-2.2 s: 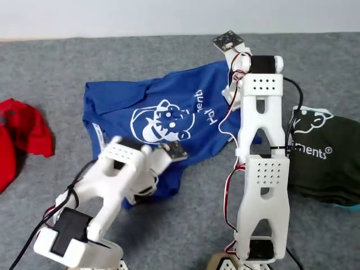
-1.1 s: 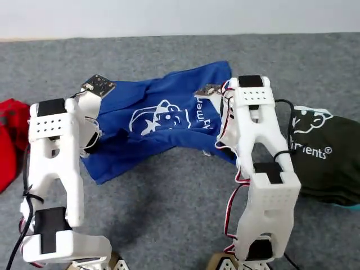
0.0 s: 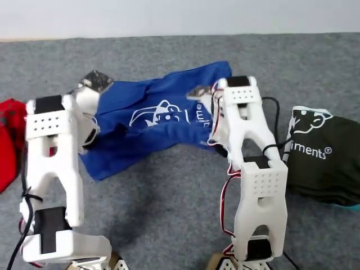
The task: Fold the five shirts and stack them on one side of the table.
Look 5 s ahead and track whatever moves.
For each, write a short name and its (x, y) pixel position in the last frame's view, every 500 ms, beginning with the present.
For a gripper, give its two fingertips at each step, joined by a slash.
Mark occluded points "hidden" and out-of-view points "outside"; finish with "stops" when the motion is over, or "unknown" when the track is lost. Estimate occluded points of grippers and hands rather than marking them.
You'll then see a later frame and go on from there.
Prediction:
blue T-shirt with white print: (159, 116) (149, 110) (140, 103) (142, 142) (147, 193) (157, 174) (166, 152) (169, 121) (170, 114) (169, 127) (167, 141)
left gripper: (96, 144)/(92, 142) (62, 116)/(58, 114) (28, 88)/(24, 85) (15, 110)/(10, 107) (7, 144)/(2, 142) (53, 105)/(49, 101) (92, 65)/(88, 61) (100, 32)/(95, 28) (105, 31)/(99, 28) (109, 75)/(103, 72) (106, 131)/(101, 129)
right gripper: (227, 155)/(231, 152) (244, 116)/(249, 113) (262, 76)/(267, 73) (259, 104)/(264, 100) (251, 147)/(256, 143) (244, 116)/(249, 113) (239, 85)/(243, 82) (240, 55)/(244, 52) (240, 49)/(244, 47) (241, 80)/(245, 77) (247, 118)/(251, 116)

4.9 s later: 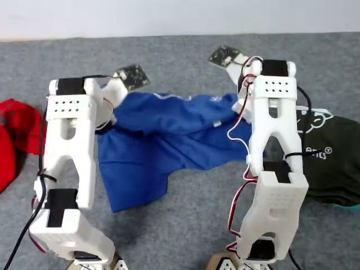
blue T-shirt with white print: (166, 140) (168, 145) stops
left gripper: (109, 127)/(104, 125) (103, 156)/(98, 154) (106, 183)/(101, 178) (107, 181)/(101, 171) (108, 137)/(99, 131) (107, 125)/(99, 121) (92, 127)/(85, 124) (106, 127)/(97, 123) (106, 128)/(98, 125) (102, 119)/(93, 116) (94, 134)/(84, 132)
right gripper: (244, 114)/(248, 111) (254, 133)/(258, 131) (258, 141)/(265, 138) (261, 131)/(272, 126) (238, 114)/(249, 110) (232, 117)/(239, 114) (245, 112)/(252, 110) (235, 109)/(241, 106) (238, 116)/(244, 114) (236, 110)/(243, 108) (236, 124)/(242, 122)

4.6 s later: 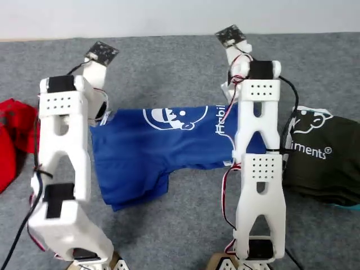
blue T-shirt with white print: (168, 147) (168, 147) (168, 147) (168, 147) (168, 147) (168, 147) (168, 148) (168, 148) (174, 142) (176, 139) (174, 141)
left gripper: (101, 117)/(92, 114) (92, 139)/(82, 137) (84, 149)/(74, 149) (48, 157)/(38, 160) (19, 174)/(9, 178) (9, 189)/(1, 195) stops
right gripper: (236, 109)/(242, 106) (236, 127)/(242, 126) (244, 144)/(250, 143) (222, 145)/(228, 142) (177, 164)/(181, 156) (137, 197)/(140, 184) (137, 193)/(139, 183) (137, 188)/(139, 183) (136, 163)/(139, 159) (130, 149)/(134, 143) (127, 153)/(130, 147)

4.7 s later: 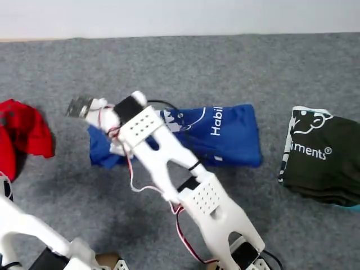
blue T-shirt with white print: (175, 139) (173, 142) (172, 145) (171, 146) (173, 143) stops
left gripper: (9, 189)/(1, 195) (10, 188)/(2, 194) (11, 187)/(2, 193) (11, 187)/(2, 192) (14, 187)/(5, 192) (26, 183)/(16, 187) (40, 171)/(30, 174) (60, 159)/(50, 159) (54, 160)/(44, 161) (30, 166)/(19, 170) (27, 167)/(17, 171)
right gripper: (127, 149)/(130, 142) (127, 156)/(130, 150) (127, 163)/(130, 158) (127, 161)/(129, 157) (141, 143)/(144, 139) (161, 135)/(167, 129) (180, 139)/(186, 134) (199, 151)/(204, 148) (177, 135)/(182, 131) (142, 137)/(146, 132) (134, 126)/(138, 121)

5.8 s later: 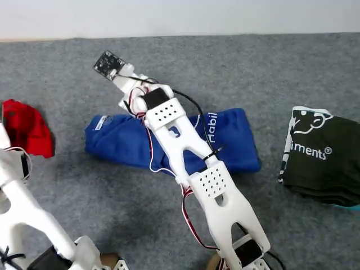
left gripper: (27, 167)/(17, 171) (27, 167)/(17, 171) (26, 168)/(15, 172) (23, 171)/(13, 175) (20, 180)/(10, 185) (14, 185)/(4, 190) (11, 187)/(2, 192) (11, 187)/(2, 192) (11, 187)/(2, 192) (10, 186)/(2, 192) (13, 183)/(4, 188)
right gripper: (131, 114)/(136, 110) (138, 121)/(142, 117) (141, 126)/(145, 121) (148, 124)/(153, 119) (168, 113)/(174, 109) (132, 131)/(137, 126) (115, 152)/(119, 147) (108, 158)/(111, 153) (105, 153)/(108, 147) (118, 148)/(123, 141) (134, 164)/(139, 155)

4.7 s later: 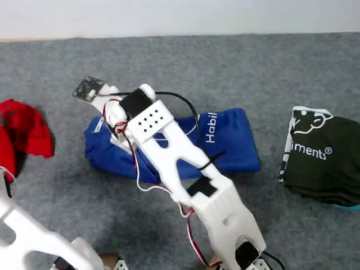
blue T-shirt with white print: (172, 146) (172, 146) (172, 145) (172, 145) (172, 145) (172, 145) (172, 145) (172, 146) (159, 143) (133, 143) (126, 142)
left gripper: (10, 186)/(1, 191) (16, 181)/(6, 186) (16, 181)/(6, 186) (16, 181)/(6, 186) (16, 181)/(6, 186) (20, 183)/(10, 188) stops
right gripper: (127, 147)/(132, 138) (139, 175)/(145, 167) (150, 159)/(154, 154) (149, 151)/(154, 145) (179, 137)/(185, 131) (219, 140)/(230, 137) (230, 144)/(244, 141) (233, 145)/(240, 144) (196, 131)/(200, 129) (127, 130)/(132, 126) (101, 138)/(105, 134)

